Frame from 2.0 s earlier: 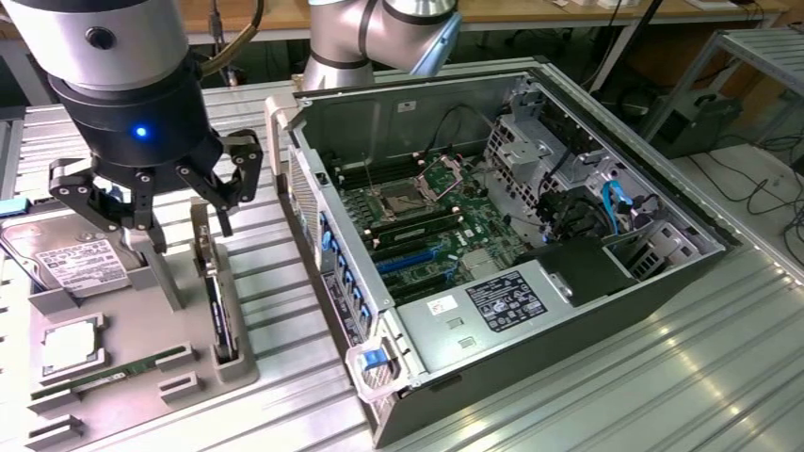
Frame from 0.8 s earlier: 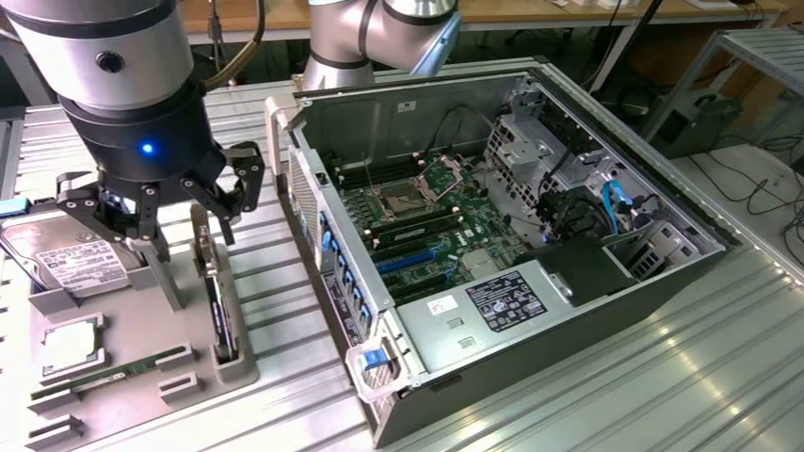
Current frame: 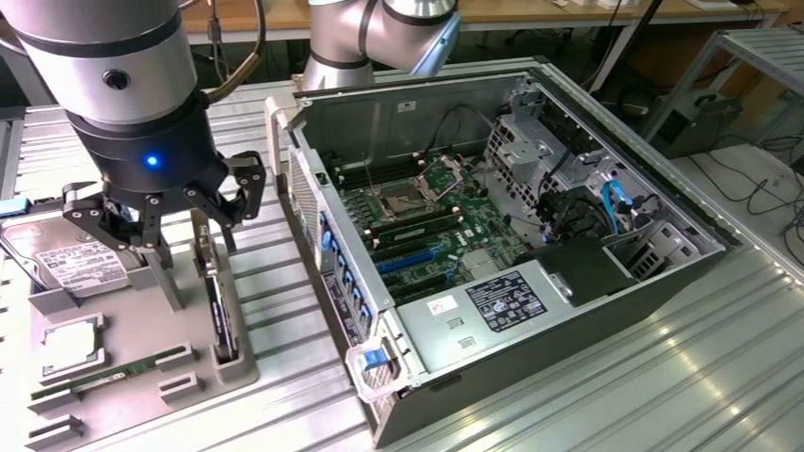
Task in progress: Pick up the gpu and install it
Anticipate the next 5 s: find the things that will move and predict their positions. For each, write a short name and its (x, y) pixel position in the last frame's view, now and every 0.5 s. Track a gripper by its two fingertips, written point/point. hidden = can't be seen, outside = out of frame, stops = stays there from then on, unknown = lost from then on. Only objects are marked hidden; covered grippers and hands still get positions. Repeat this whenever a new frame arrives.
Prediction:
gripper: (228, 245)/(171, 260) (229, 249)/(173, 264) (231, 254)/(175, 269) (232, 260)/(178, 275) (234, 261)/(180, 277) (236, 262)/(181, 278) (235, 266)/(174, 283) (237, 270)/(176, 287) (238, 276)/(179, 293) (239, 281)/(181, 298) (240, 286)/(183, 303)

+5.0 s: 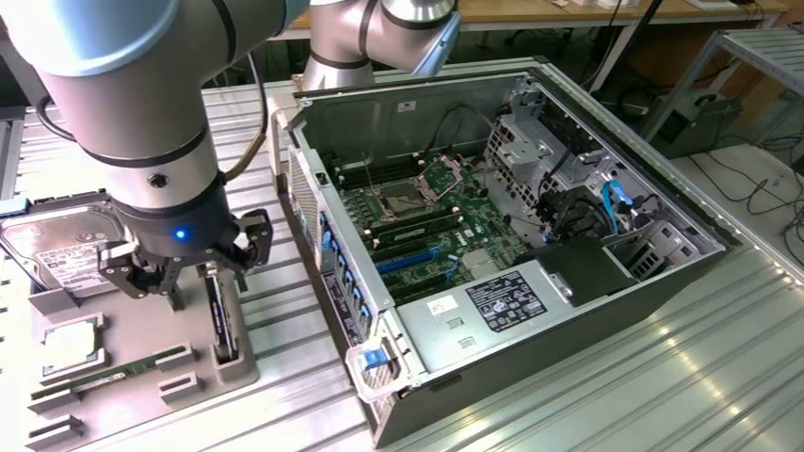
black graphics card: (216, 296) (216, 296) (216, 296) (216, 296) (216, 296) (216, 296) (216, 296) (216, 296) (215, 294) (212, 289) (207, 277)
gripper: (240, 286)/(183, 303) (241, 290)/(185, 307) (242, 293)/(187, 310) (242, 295)/(187, 311) (243, 299)/(189, 314) (240, 301)/(193, 315) (237, 303)/(198, 314) (234, 304)/(202, 314) (230, 306)/(209, 312) (226, 300)/(208, 305) (222, 288)/(204, 293)

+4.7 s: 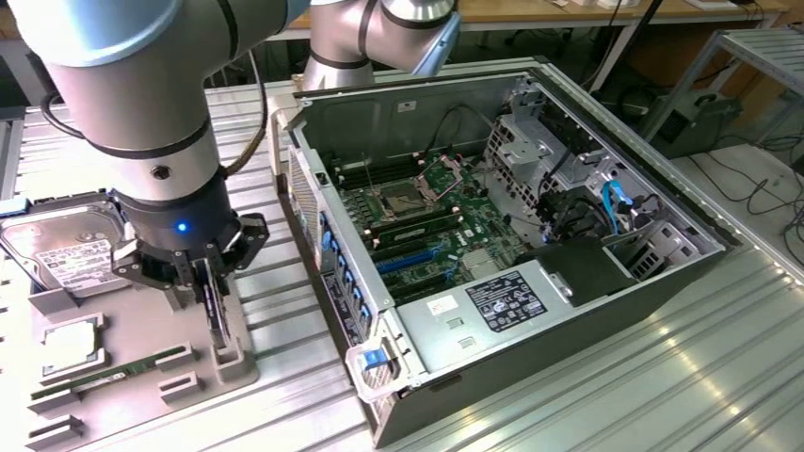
black graphics card: (210, 284) (205, 272) (202, 265) (199, 257) (197, 253) (195, 247) (193, 243) (192, 239) (190, 235) (188, 230) (186, 226)
gripper: (223, 293)/(205, 298) (220, 284)/(202, 289) (215, 267)/(195, 273) (213, 264)/(194, 269) (212, 259)/(192, 264) (210, 253)/(189, 258) (208, 249)/(188, 254) (207, 245)/(186, 250) (205, 240)/(184, 245) (204, 234)/(182, 239) (202, 231)/(180, 236)

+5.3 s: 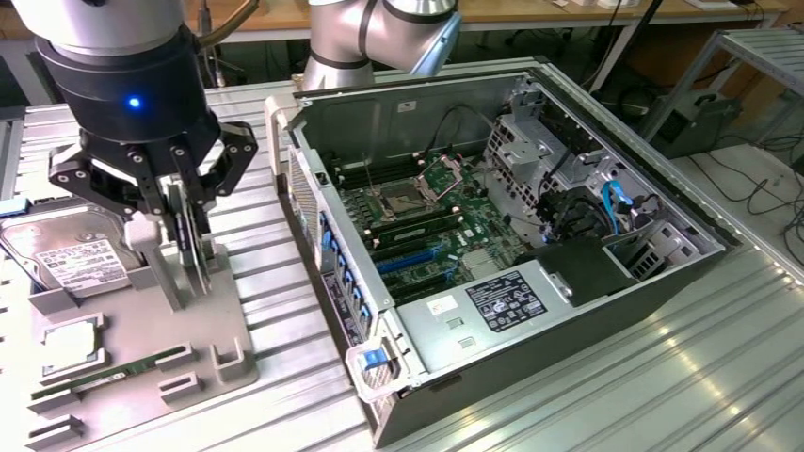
black graphics card: (185, 223) (182, 217) (180, 212) (177, 206) (175, 200) (172, 192) (169, 185) (166, 177) (163, 169) stops
gripper: (201, 228)/(179, 233) (200, 224)/(178, 229) (198, 218)/(175, 223) (196, 212)/(173, 217) (194, 204)/(170, 209) (191, 195)/(166, 200) (187, 184)/(161, 189) (183, 172)/(157, 177) (180, 164)/(154, 169) stops

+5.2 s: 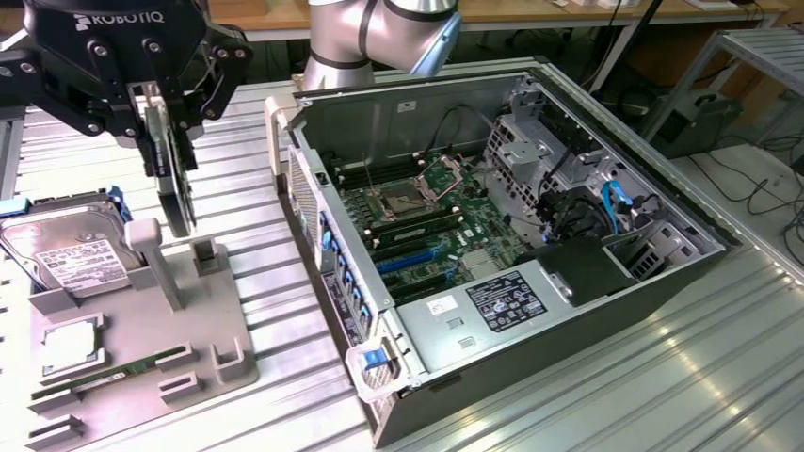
black graphics card: (166, 163) (174, 162) (182, 160) (191, 157) (199, 155) (205, 154) (214, 153) (221, 151) (227, 149) (234, 149) (240, 148)
gripper: (187, 163)/(160, 168) (194, 162)/(167, 167) (202, 161)/(176, 165) (210, 159)/(184, 164) (215, 158)/(190, 163) (220, 158)/(195, 162) (226, 157)/(201, 161) (233, 156)/(208, 160) (238, 155)/(214, 159) (244, 154)/(220, 158) (251, 152)/(227, 157)

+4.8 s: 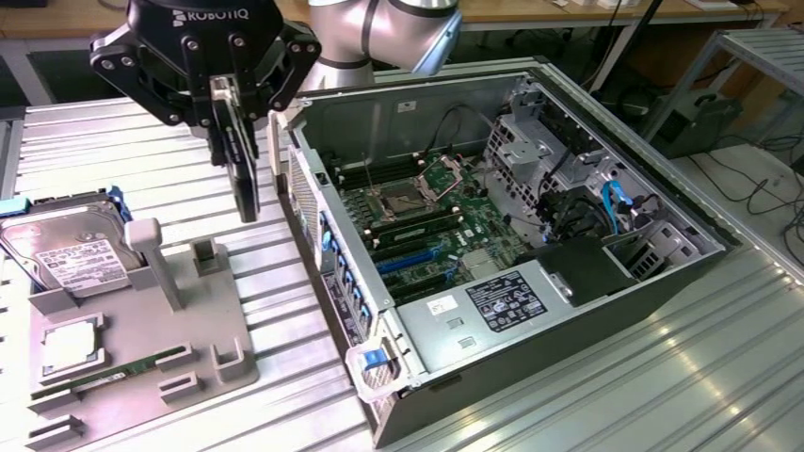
black graphics card: (237, 148) (245, 147) (252, 145) (259, 144) (266, 143) (273, 141) (281, 140) (288, 139) (295, 137) (302, 136) (310, 135)
gripper: (248, 153)/(224, 157) (255, 152)/(231, 156) (260, 151)/(237, 155) (267, 150)/(243, 154) (274, 149)/(251, 153) (280, 148)/(258, 151) (286, 147)/(264, 150) (292, 146)/(270, 149) (298, 145)/(276, 148) (304, 144)/(282, 147) (309, 143)/(288, 146)

